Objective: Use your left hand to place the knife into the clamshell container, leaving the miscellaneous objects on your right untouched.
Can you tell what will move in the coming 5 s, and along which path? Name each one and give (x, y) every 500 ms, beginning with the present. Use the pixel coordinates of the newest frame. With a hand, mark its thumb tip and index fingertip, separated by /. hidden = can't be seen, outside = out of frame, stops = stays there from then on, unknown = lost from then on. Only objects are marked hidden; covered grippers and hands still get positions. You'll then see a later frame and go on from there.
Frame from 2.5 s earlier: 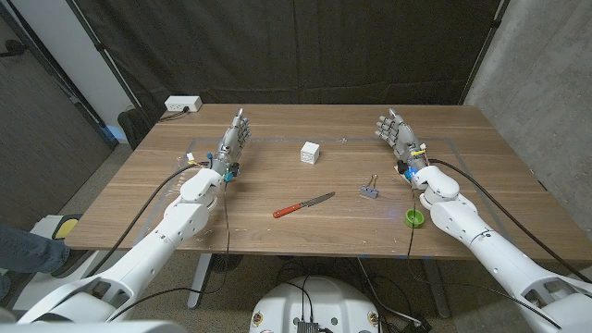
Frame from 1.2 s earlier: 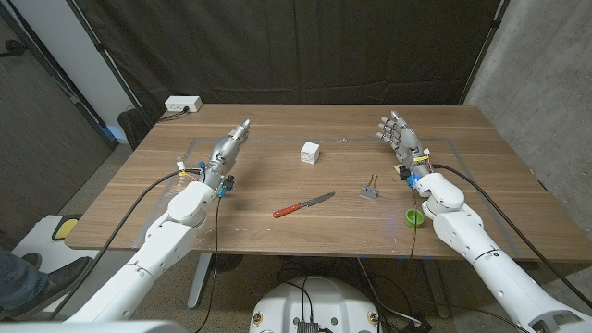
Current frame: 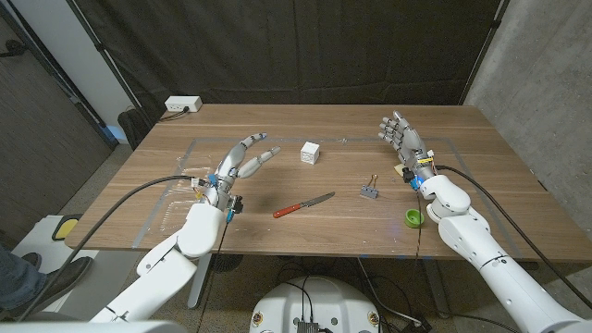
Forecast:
left robot hand: (279, 148)/(265, 135) (290, 164)/(278, 142) (290, 179)/(281, 154) (288, 183)/(281, 162) (286, 187)/(283, 169) (286, 192)/(285, 176) (288, 198)/(288, 184) (290, 205)/(293, 193) (291, 209)/(295, 198) stops

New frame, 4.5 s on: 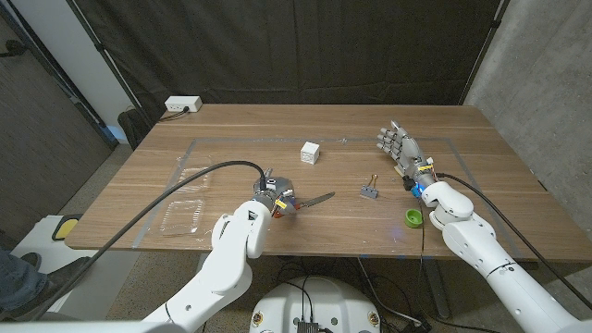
knife with red handle: (303, 204) (303, 203) (303, 202) (302, 199) (300, 196) (296, 194) (290, 190) (283, 183) (274, 176) (262, 170) (249, 167)
left robot hand: (291, 211)/(296, 202) (291, 210)/(294, 201) (290, 208)/(293, 201) (290, 207)/(293, 198) (289, 205)/(293, 196) (284, 203)/(288, 194) (279, 199)/(282, 190) (274, 194)/(276, 184) (266, 186)/(267, 178) (255, 179)/(255, 172) (242, 176)/(242, 170)

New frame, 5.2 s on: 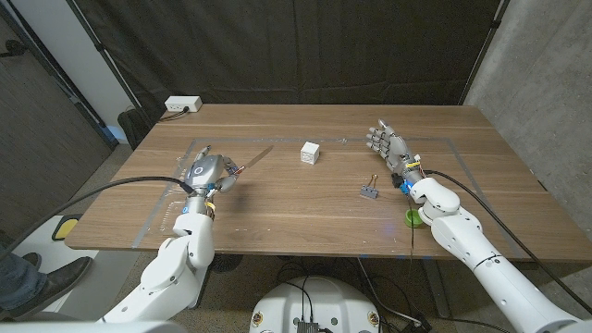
knife with red handle: (244, 166) (237, 169) (228, 178) (215, 183) (204, 185) (197, 190) (191, 193) (186, 196) (191, 197) stops
left robot hand: (237, 176)/(237, 169) (228, 179)/(228, 173) (217, 187)/(218, 181) (204, 194)/(204, 187) (193, 198)/(193, 190) (185, 204)/(185, 196) (180, 207)/(180, 200) (174, 211)/(174, 203) (179, 211)/(177, 202) stops
right robot hand: (379, 119)/(370, 129) (377, 119)/(367, 129) (373, 118)/(364, 128) (367, 118)/(359, 128) (363, 118)/(355, 129) (360, 119)/(352, 129) (357, 119)/(350, 130) (354, 119)/(348, 130) stops

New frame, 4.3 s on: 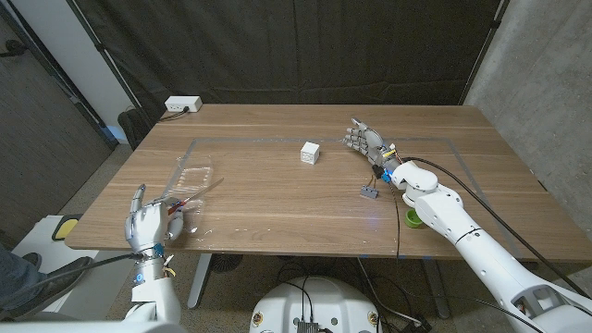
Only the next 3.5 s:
left robot hand: (181, 211)/(179, 202) (182, 212)/(178, 202) (182, 214)/(177, 202) (185, 207)/(179, 197) (194, 188)/(185, 182) (209, 163)/(197, 155) (224, 145)/(213, 138) (232, 137)/(224, 132)
right robot hand: (352, 118)/(347, 130) (350, 118)/(345, 129) (349, 118)/(344, 129) (350, 117)/(344, 129) (353, 117)/(347, 128) (359, 113)/(351, 123) (367, 108)/(356, 117) (373, 105)/(359, 114)

